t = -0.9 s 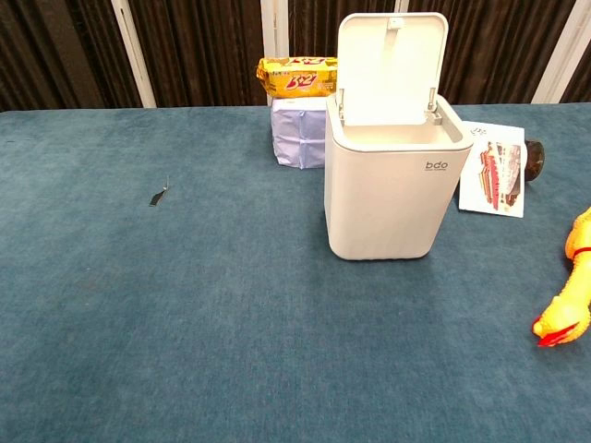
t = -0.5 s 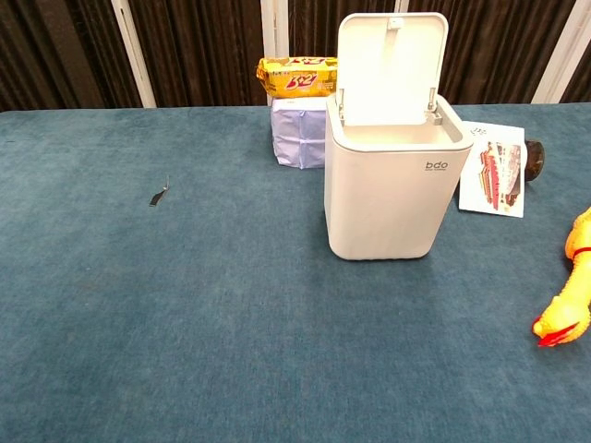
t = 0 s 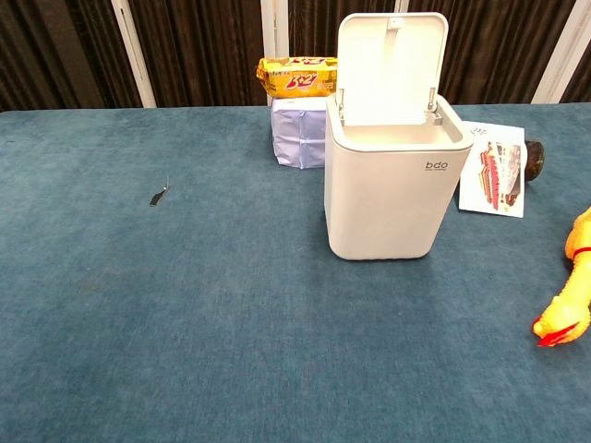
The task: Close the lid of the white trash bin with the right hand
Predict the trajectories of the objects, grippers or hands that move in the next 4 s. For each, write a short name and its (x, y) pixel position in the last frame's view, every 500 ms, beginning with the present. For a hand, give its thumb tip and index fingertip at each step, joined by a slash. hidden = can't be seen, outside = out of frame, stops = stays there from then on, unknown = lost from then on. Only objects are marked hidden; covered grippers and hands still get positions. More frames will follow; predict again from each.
white trash bin lid: (390, 69) (390, 69) (390, 69) (392, 72) (395, 95) (398, 117) stops
right robot hand: outside (554, 7)/(531, 0) (498, 17)/(462, 10) (454, 27)/(412, 24) (456, 67)/(410, 75) (462, 117)/(410, 126) (470, 95)/(417, 101) (479, 55)/(425, 62) outside

